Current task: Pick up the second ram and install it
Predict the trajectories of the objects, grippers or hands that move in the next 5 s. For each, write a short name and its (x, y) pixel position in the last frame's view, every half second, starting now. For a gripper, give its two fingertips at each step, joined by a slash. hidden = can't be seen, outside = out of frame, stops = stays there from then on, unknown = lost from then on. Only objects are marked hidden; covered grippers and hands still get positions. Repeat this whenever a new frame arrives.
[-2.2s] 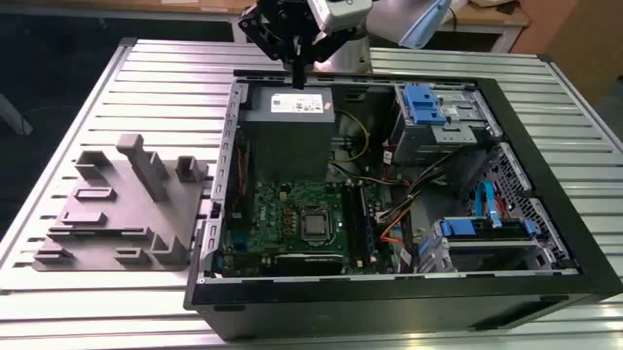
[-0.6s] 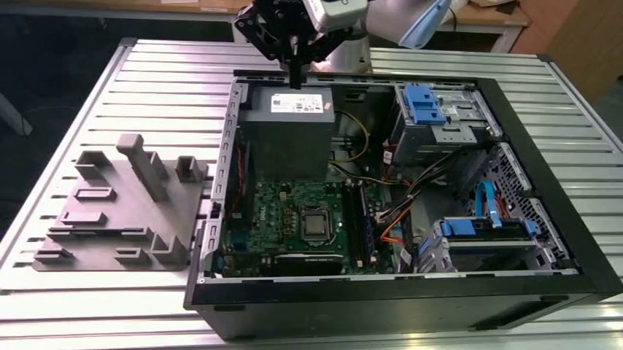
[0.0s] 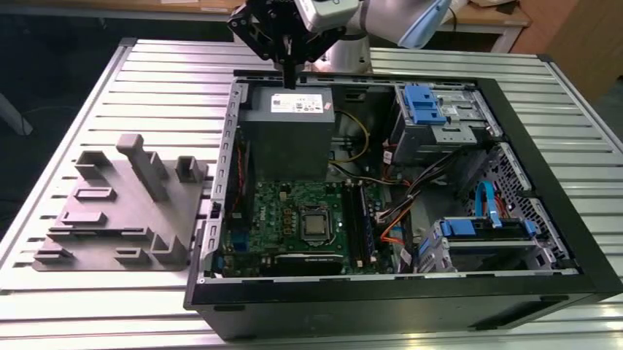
gripper: (290, 92)/(290, 92) (285, 92)/(285, 92) (281, 92)/(281, 92) (278, 92)/(278, 92) (274, 92)/(274, 92) (271, 92)/(271, 92) (268, 92)/(268, 92) (264, 92)/(264, 92) (261, 92)/(261, 92) (257, 92)/(257, 92) (253, 92)/(253, 92)

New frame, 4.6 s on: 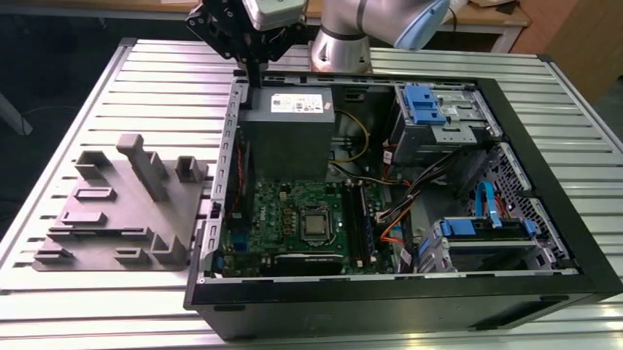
gripper: (256, 92)/(256, 92) (252, 92)/(252, 92) (248, 92)/(248, 92) (243, 92)/(243, 92) (238, 92)/(238, 92) (233, 92)/(233, 92) (226, 92)/(226, 92) (218, 92)/(218, 92) (210, 92)/(210, 92) (201, 92)/(201, 92) (194, 92)/(194, 92)

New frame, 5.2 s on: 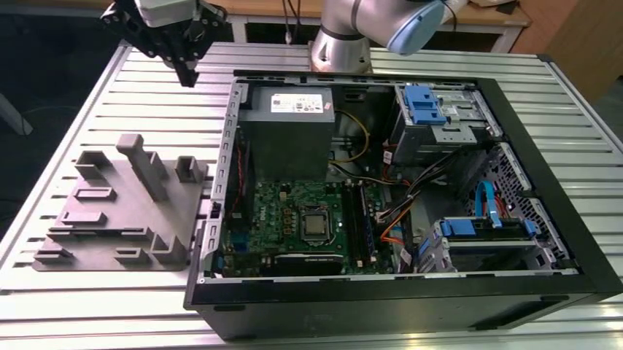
gripper: (191, 92)/(191, 92) (183, 92)/(183, 92) (174, 92)/(174, 92) (167, 92)/(167, 92) (161, 93)/(161, 93) (158, 96)/(158, 96) (155, 99)/(155, 99) (153, 103)/(153, 103) (150, 108)/(150, 108) (148, 113)/(148, 113) (146, 118)/(146, 118)

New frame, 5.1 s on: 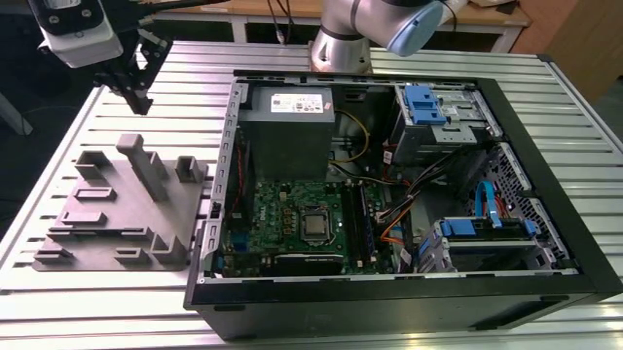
gripper: (146, 119)/(146, 119) (143, 125)/(143, 125) (140, 131)/(140, 131) (135, 136)/(135, 136) (129, 141)/(129, 141) (121, 145)/(121, 145) (114, 149)/(114, 149) (108, 153)/(108, 153) (103, 158)/(103, 158) (98, 164)/(98, 164) (93, 170)/(93, 170)

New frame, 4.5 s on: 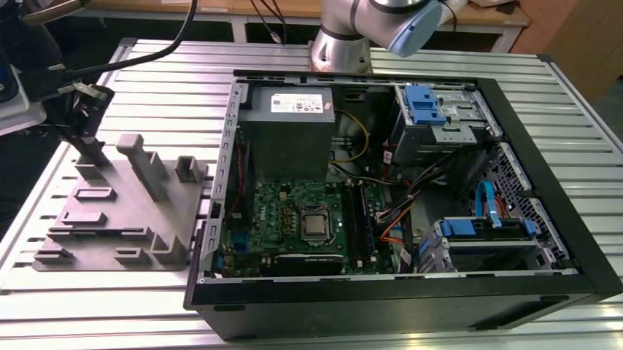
gripper: (98, 164)/(98, 164) (93, 170)/(93, 170) (90, 175)/(90, 175) (87, 181)/(87, 181) (83, 185)/(83, 185) (79, 189)/(79, 189) (77, 193)/(77, 193) (76, 196)/(76, 196) (75, 200)/(75, 200) (76, 203)/(76, 203) (76, 205)/(76, 205)

